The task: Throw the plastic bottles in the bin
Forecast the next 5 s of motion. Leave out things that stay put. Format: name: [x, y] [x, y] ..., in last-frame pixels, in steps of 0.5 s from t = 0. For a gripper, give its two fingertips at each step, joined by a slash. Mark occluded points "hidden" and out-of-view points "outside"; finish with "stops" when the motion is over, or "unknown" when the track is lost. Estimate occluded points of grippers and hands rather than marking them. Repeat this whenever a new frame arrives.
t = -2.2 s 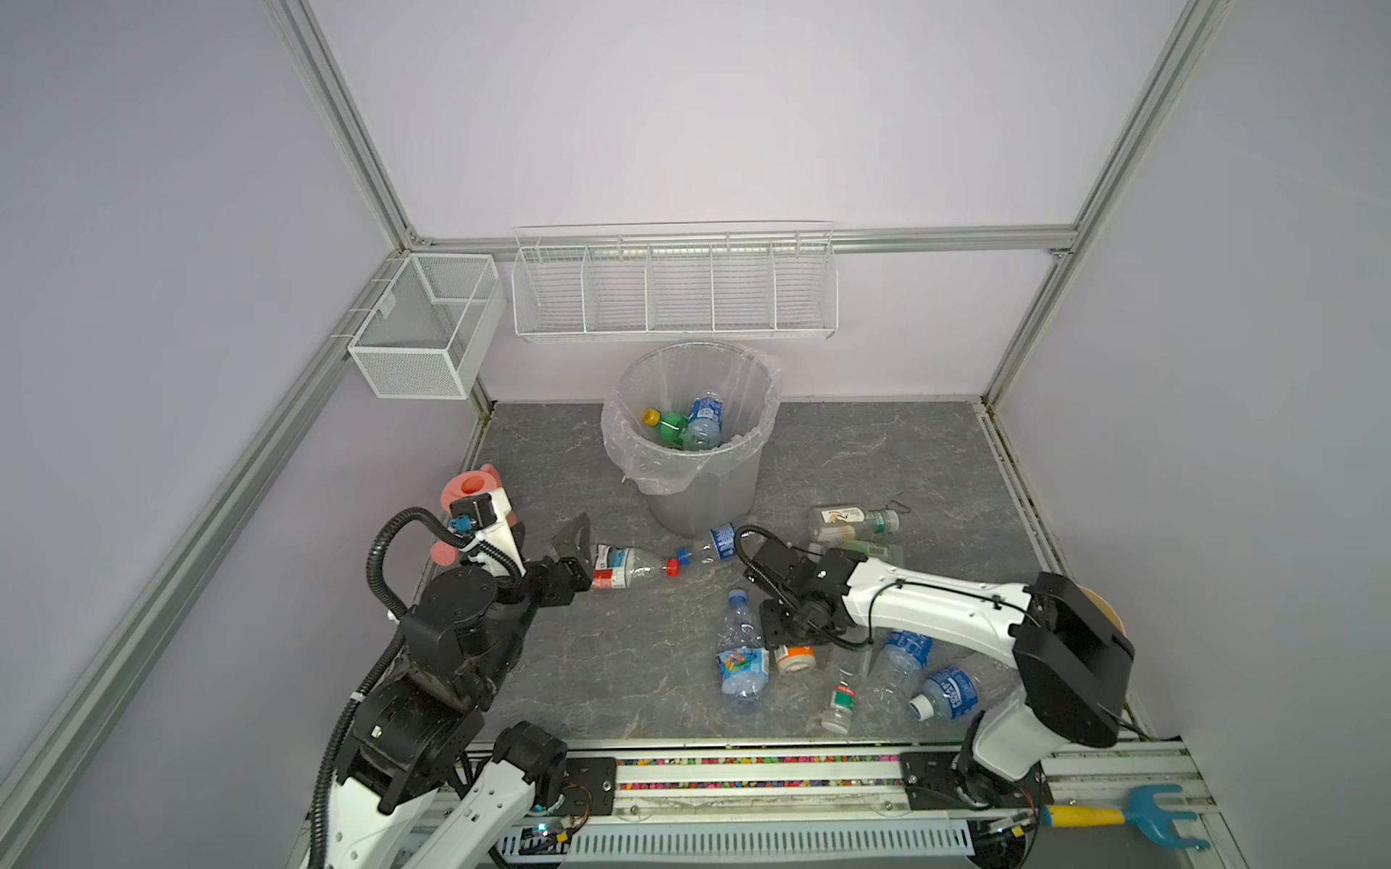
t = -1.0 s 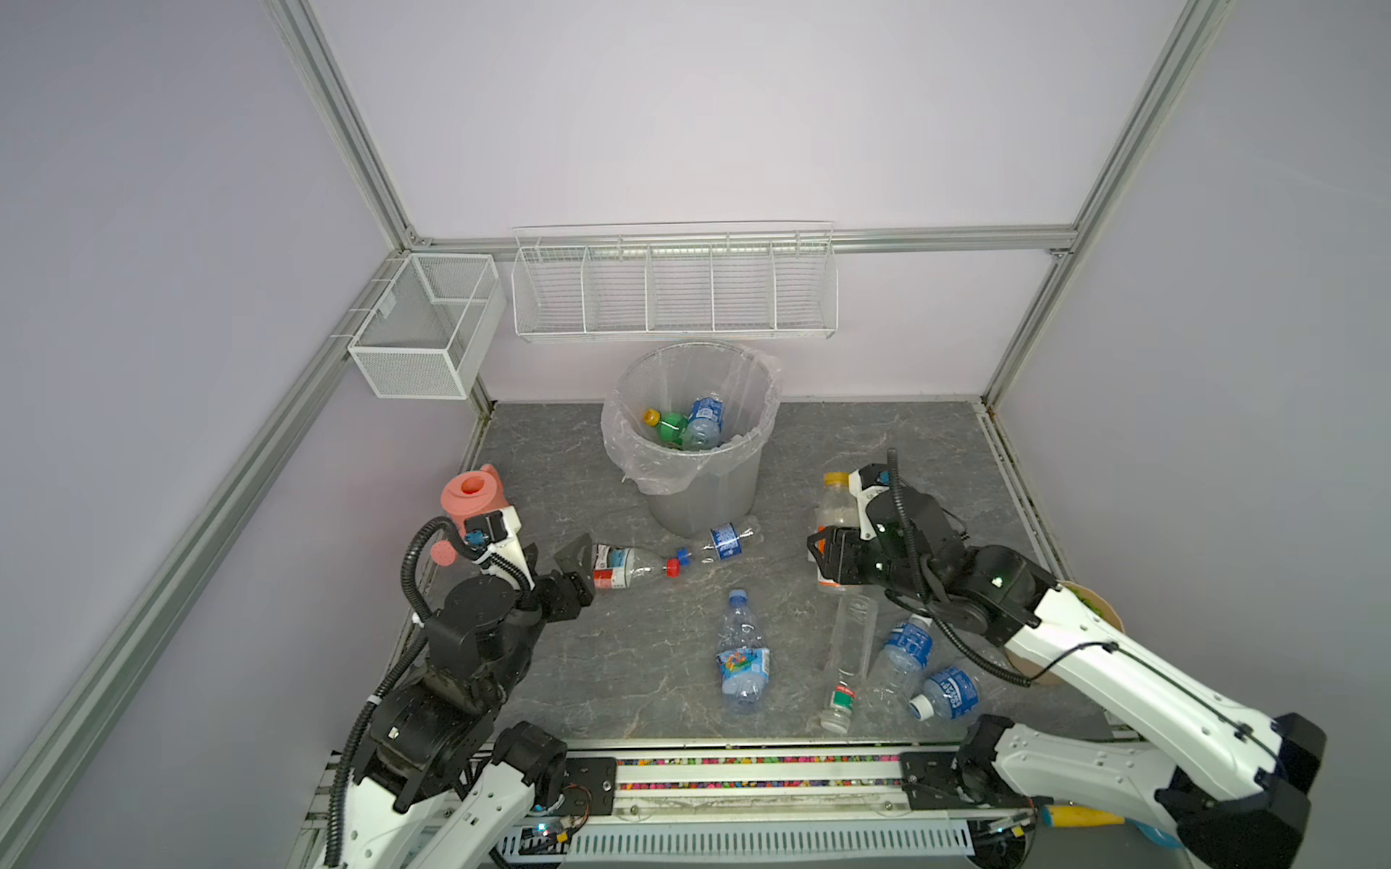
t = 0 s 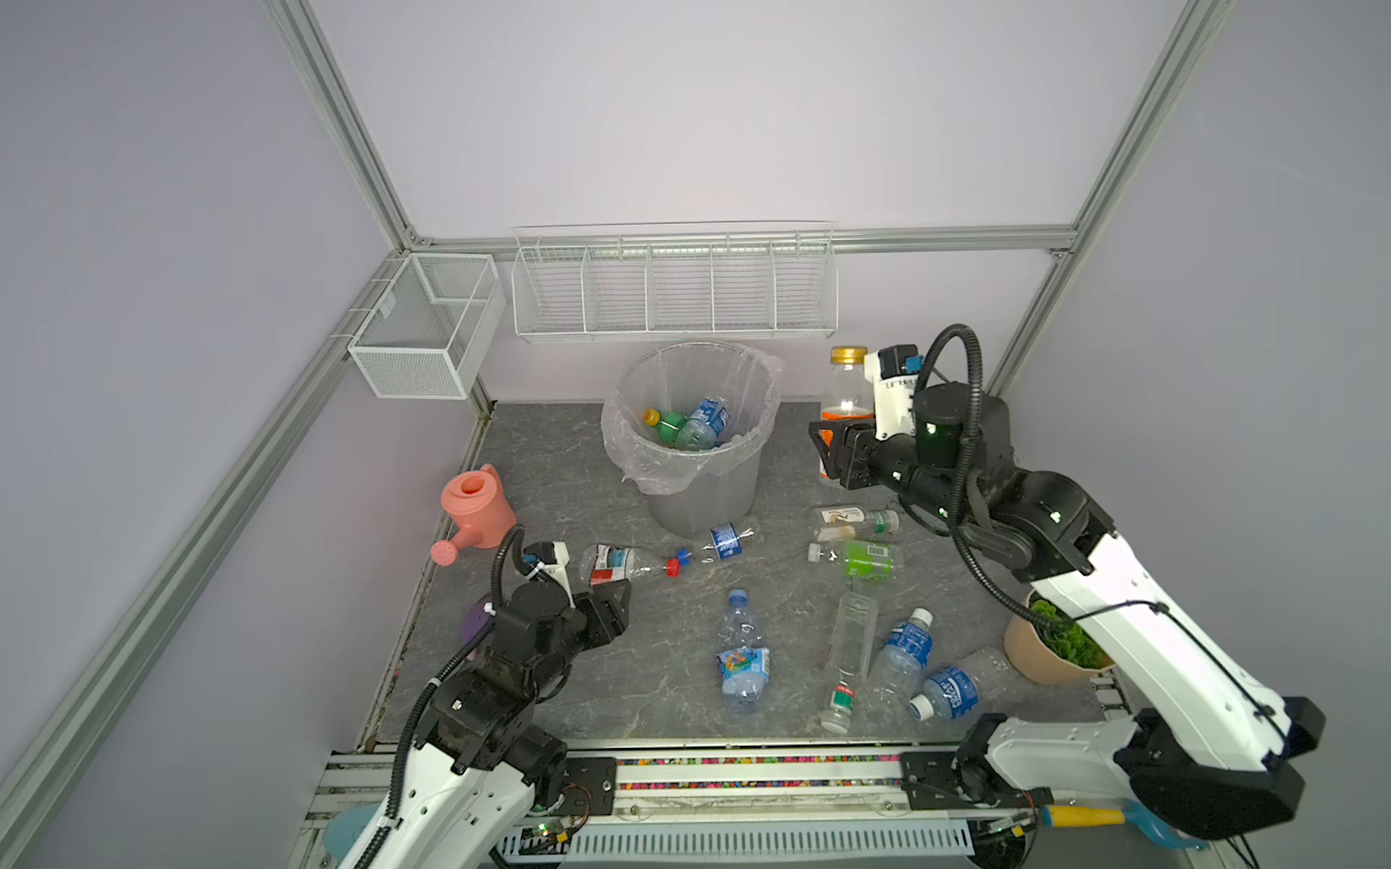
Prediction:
orange-label bottle with gold cap: [845, 415] [825, 374] [780, 341] [720, 342] [735, 450] stops
robot's left gripper: [591, 597]/[628, 585] [615, 614]/[651, 605] [639, 618]/[677, 616] [635, 613]/[674, 612] [631, 614]/[670, 613] [631, 614]/[670, 613] [633, 615]/[676, 614] [645, 613]/[694, 613] [663, 613]/[712, 615] [660, 590]/[719, 600] [576, 556]/[632, 539]
robot's right gripper: [812, 426]/[848, 421] [792, 383]/[828, 377] [750, 353]/[787, 346] [696, 358]/[733, 350] [705, 376]/[754, 368] [718, 363]/[768, 354] [762, 369]/[818, 357] [791, 400]/[851, 387] [809, 418]/[869, 406] [818, 427]/[878, 417] [828, 441]/[887, 433]

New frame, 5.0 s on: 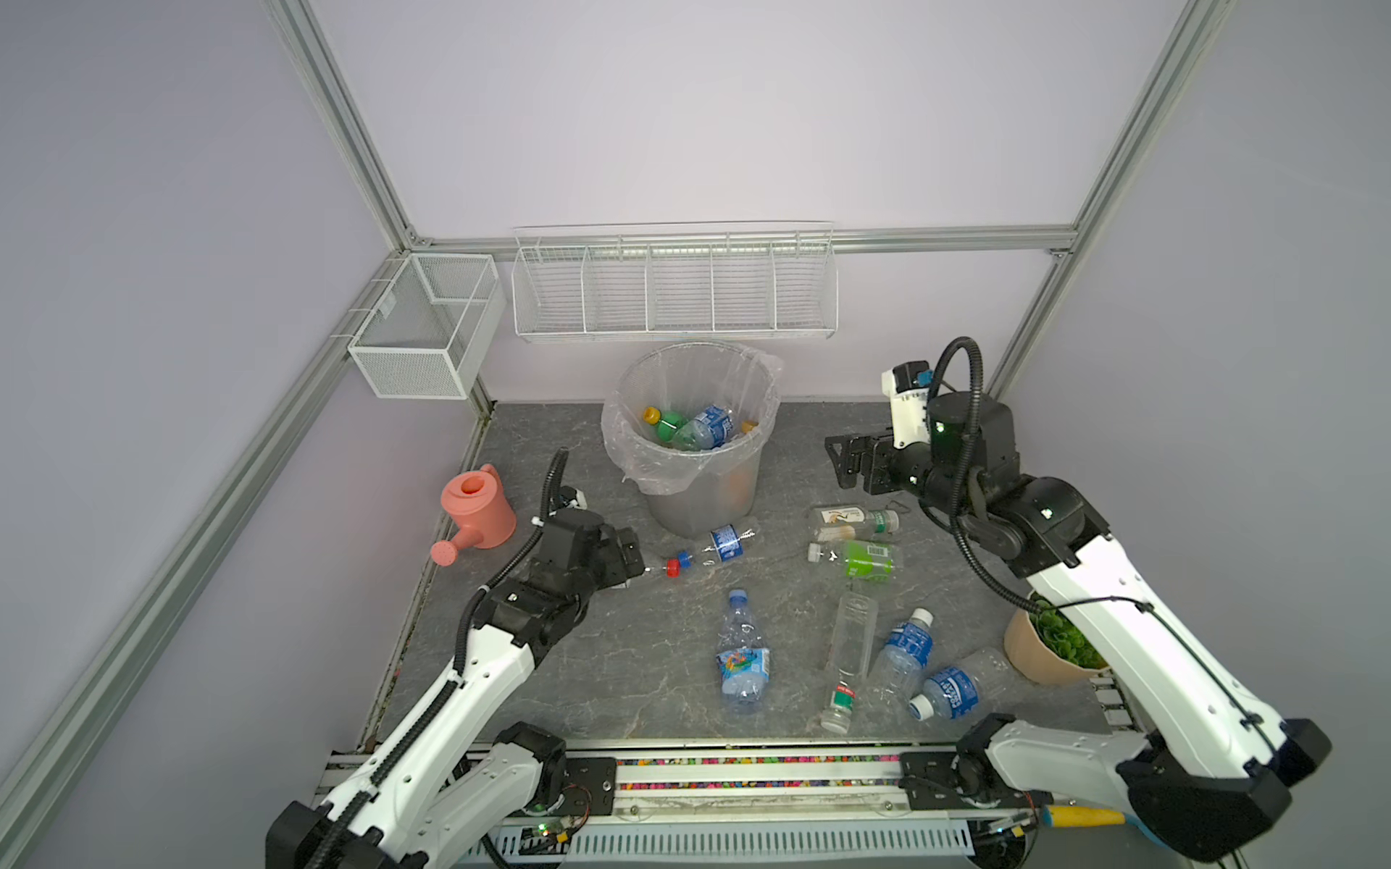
clear bottle with red cap: [628, 567] [628, 567] [628, 569] [626, 587] [628, 597] [629, 595] [630, 595] [651, 591] stops
robot's left gripper: [578, 556]/[635, 540] [580, 540]/[630, 519] [590, 548]/[639, 528] [590, 573]/[638, 552] [593, 591]/[642, 569] [570, 587]/[620, 560] [578, 602]/[626, 574] [608, 629]/[651, 602] [601, 578]/[651, 558] [610, 574]/[662, 563] [617, 594]/[669, 585]
robot's right gripper: [827, 441]/[887, 432] [834, 456]/[893, 449] [841, 468]/[899, 462] [843, 468]/[902, 463] [843, 473]/[901, 469] [847, 501]/[903, 499] [826, 558]/[873, 550] [826, 561]/[871, 555] stops

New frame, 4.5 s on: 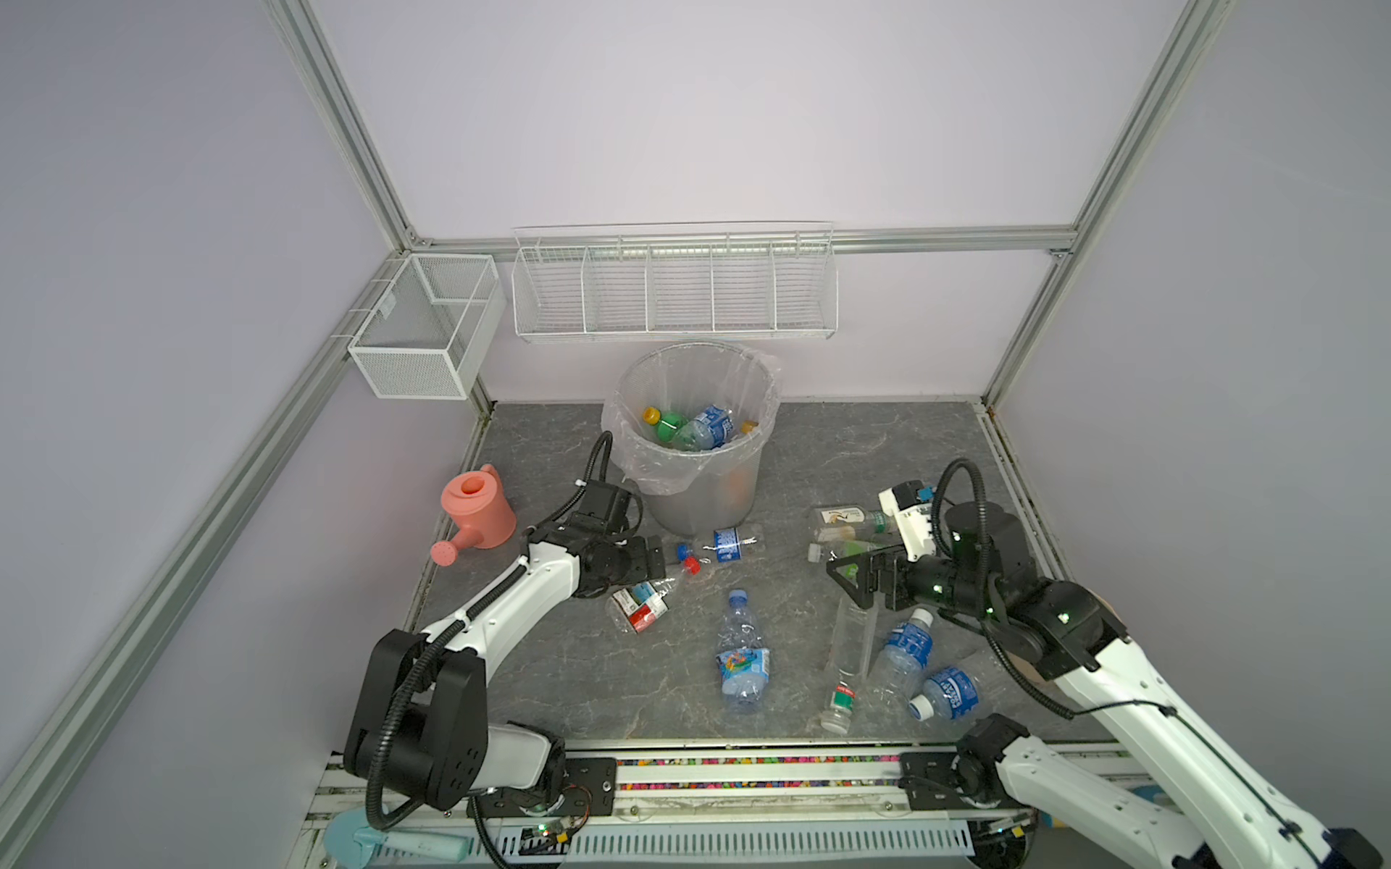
clear bottle with red cap: [654, 597] [658, 600] [662, 602] [665, 602] [667, 600] [666, 596] [654, 581] [614, 525] [569, 415] [596, 348] [650, 348]
robot's left gripper: [610, 576]/[662, 565] [618, 594]/[670, 585] [622, 614]/[674, 604] [624, 617]/[678, 609] [631, 619]/[686, 618] [636, 615]/[680, 617] [623, 611]/[666, 609] [590, 561]/[634, 552] [551, 452]/[600, 441] [573, 382]/[625, 375] [630, 347]/[680, 346]
robot's right gripper: [828, 567]/[871, 556] [825, 569]/[868, 559] [825, 569]/[868, 558] [824, 566]/[867, 555] [823, 566]/[866, 555] [830, 566]/[874, 555] [831, 565]/[875, 556] [830, 564]/[875, 560] [829, 562]/[876, 563] [839, 585]/[887, 586] [842, 590]/[890, 591]

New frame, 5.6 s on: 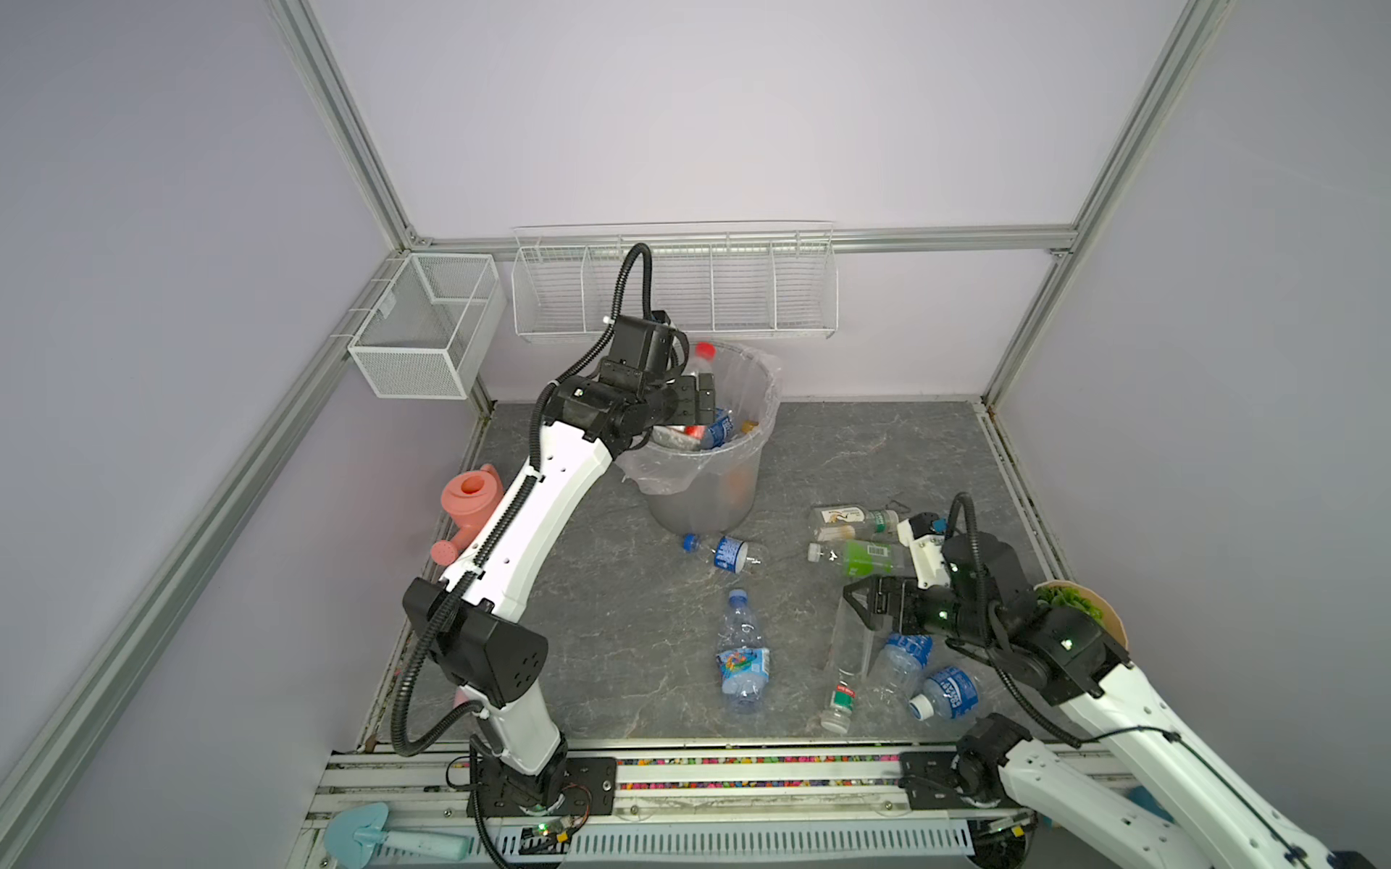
clear bottle with red cap: [687, 404] [695, 432] [695, 432] [695, 432] [695, 432] [695, 432] [695, 432] stops
robot's left gripper: [653, 396]/[713, 395] [614, 359]/[683, 357] [594, 385]/[662, 387] [580, 457]/[644, 461] [574, 525]/[632, 525] [583, 568]/[635, 562] [590, 589]/[637, 580] stops
robot's right gripper: [844, 592]/[893, 592] [845, 592]/[893, 593] [844, 594]/[893, 595] [834, 582]/[884, 578] [812, 536]/[861, 521] [774, 516]/[820, 497] [742, 523]/[783, 503] [728, 527]/[769, 508] [720, 546]/[762, 524] [721, 559]/[762, 537] [728, 573]/[767, 552]

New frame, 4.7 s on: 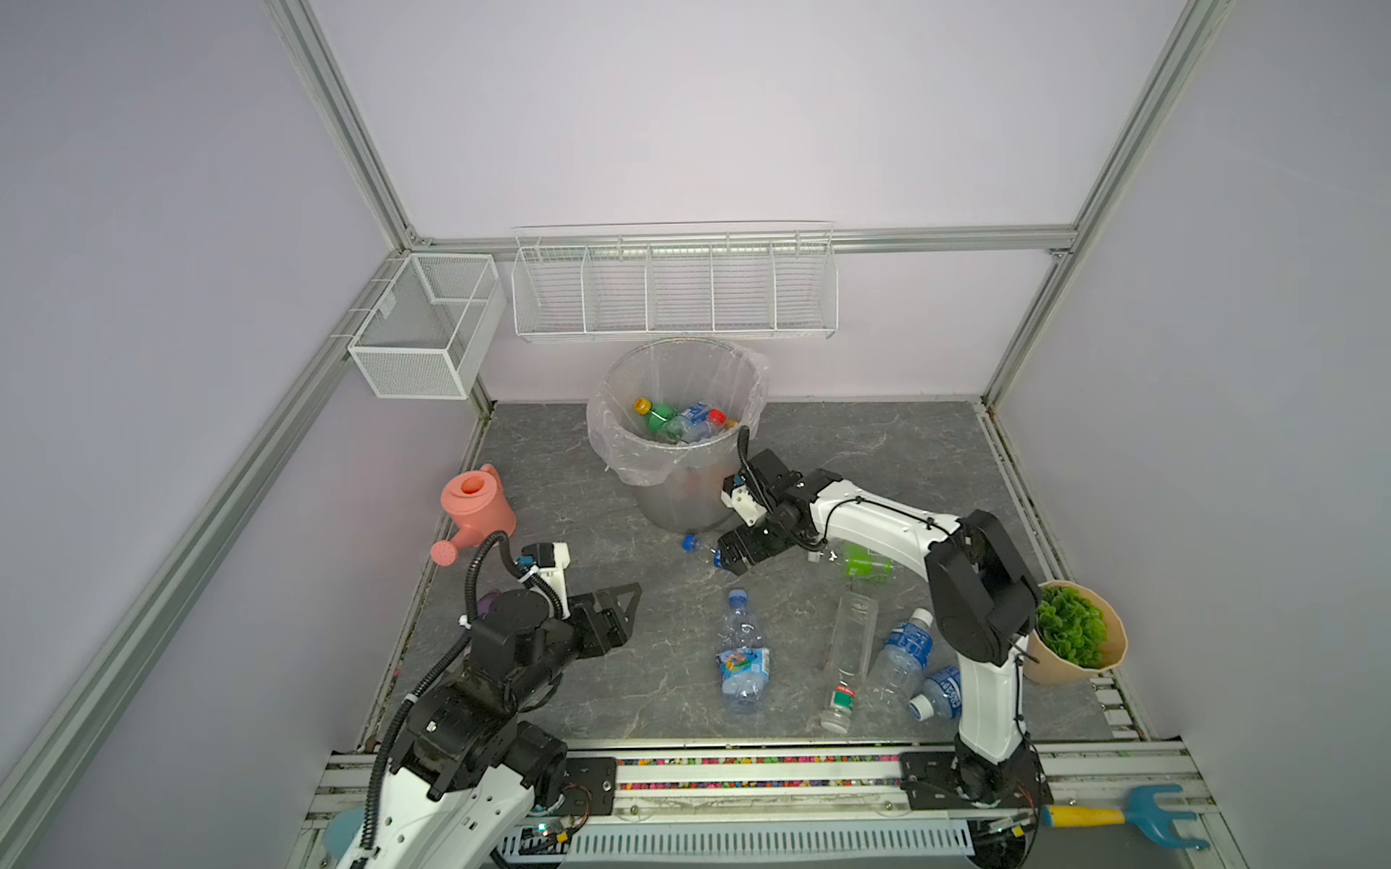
small blue-label bottle with blue cap: [724, 554] [726, 554] [742, 543] [758, 532] [787, 516] [812, 436] [791, 339] [732, 376] [680, 421] [663, 417] [663, 417]
robot's left gripper: [594, 598]/[637, 589] [594, 599]/[637, 589] [594, 599]/[636, 589] [594, 600]/[636, 590] [595, 598]/[636, 588] [598, 598]/[640, 588] [599, 598]/[641, 588] [597, 599]/[639, 589] [595, 602]/[636, 592] [598, 602]/[640, 592] [630, 605]/[676, 599]
robot's right gripper: [723, 565]/[764, 543] [728, 573]/[765, 554] [733, 573]/[760, 560] [751, 562]/[778, 547] [798, 548]/[828, 533] [822, 476]/[857, 459] [799, 377]/[835, 358] [723, 352]/[756, 336] [709, 393]/[761, 366] [733, 395]/[788, 366] [777, 425]/[832, 396]

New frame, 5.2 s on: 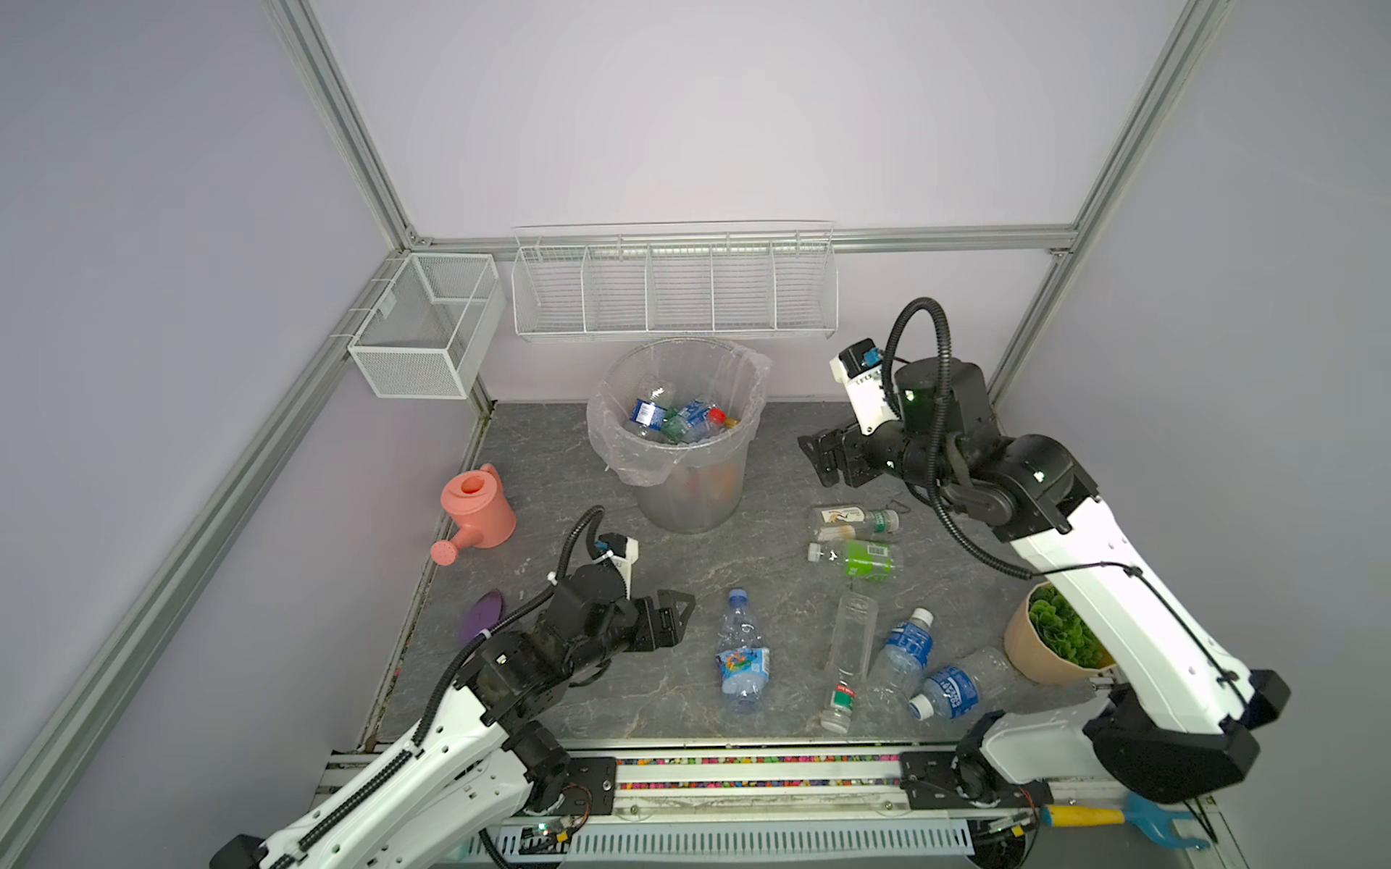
large bluish bottle with colorful label: [743, 654] [743, 654] [743, 654] [743, 654] [743, 654] [742, 648] [731, 602] [702, 539] [652, 493] [595, 439] [593, 382]
robot's left gripper: [644, 606]/[692, 602] [688, 625]/[742, 631] [718, 630]/[775, 644] [722, 647]/[774, 665] [723, 658]/[768, 674] [737, 656]/[755, 662] [730, 607]/[750, 612] [693, 545]/[715, 549] [641, 507]/[665, 511] [590, 441]/[617, 445] [578, 379]/[608, 383]
robot's right gripper: [801, 440]/[857, 413] [828, 482]/[883, 459] [841, 495]/[897, 475] [853, 503]/[909, 484] [864, 504]/[920, 485] [860, 520]/[915, 503] [862, 528]/[917, 512] [853, 546]/[905, 533] [844, 558]/[896, 549] [841, 564]/[892, 557] [843, 568]/[894, 562]

